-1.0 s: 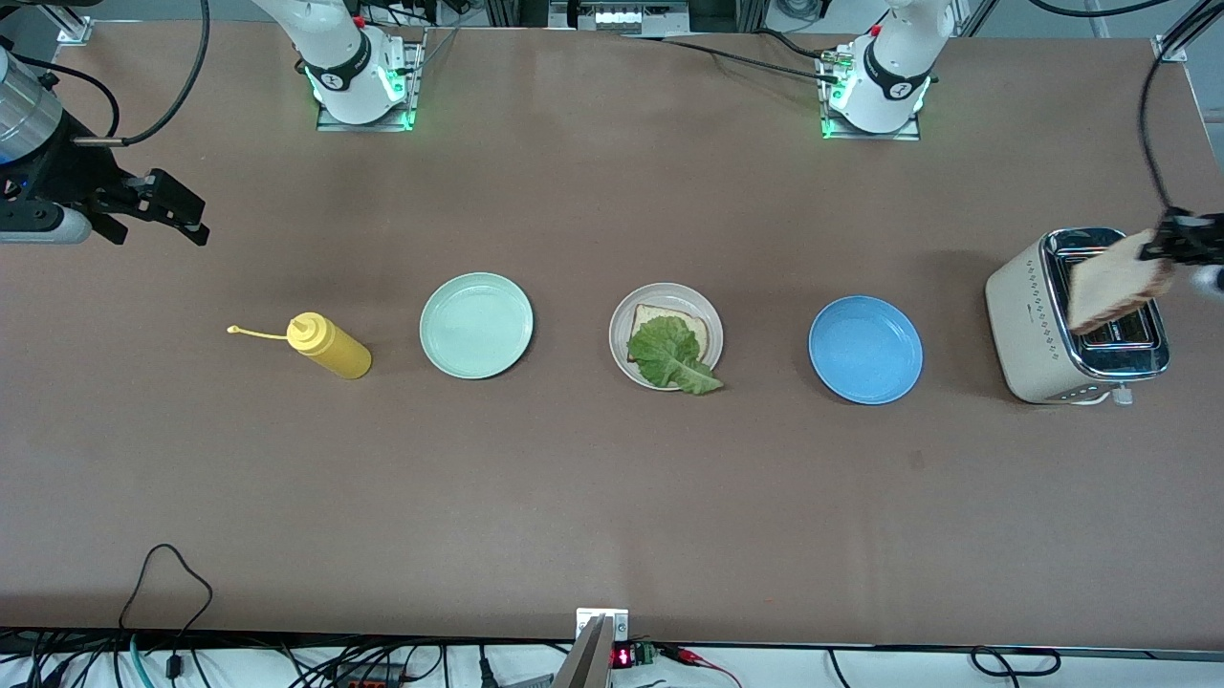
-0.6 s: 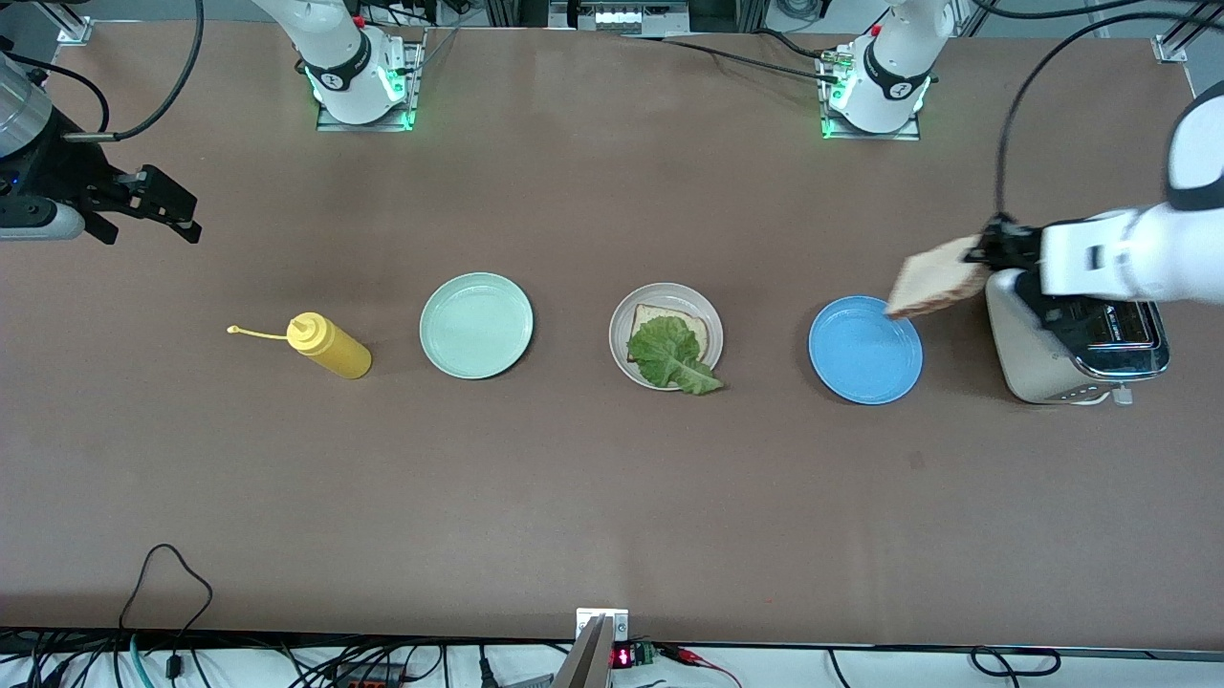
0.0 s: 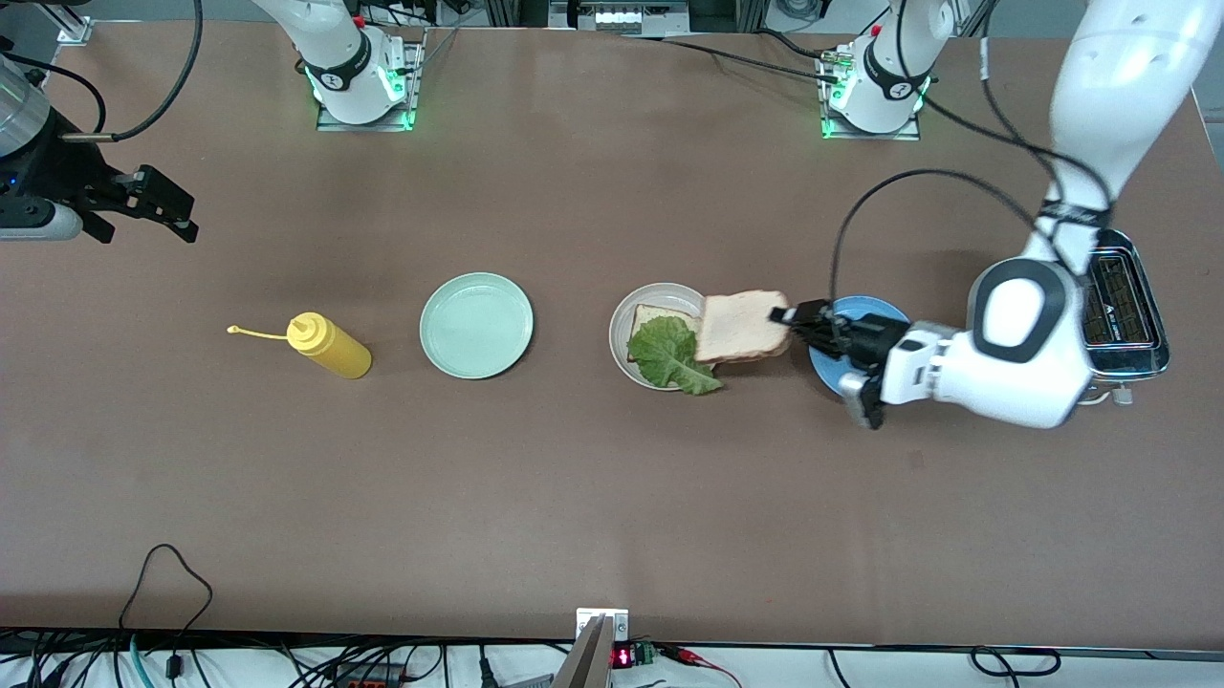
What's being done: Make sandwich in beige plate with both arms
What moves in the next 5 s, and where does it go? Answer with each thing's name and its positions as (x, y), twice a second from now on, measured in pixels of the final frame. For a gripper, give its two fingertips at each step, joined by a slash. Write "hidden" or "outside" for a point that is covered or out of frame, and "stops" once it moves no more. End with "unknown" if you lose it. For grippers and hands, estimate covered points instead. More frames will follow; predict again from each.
slice of toast bread: (742, 325) (667, 340) stops
robot's left gripper: (769, 314)/(770, 317) (692, 328)/(694, 330) (685, 323)/(686, 325) (689, 319)/(695, 334) (720, 312)/(740, 346) (778, 292)/(815, 327) (879, 250)/(935, 285) (987, 215)/(1065, 240) (973, 231)/(1050, 243) (975, 229)/(1051, 238) (989, 231)/(1065, 238)

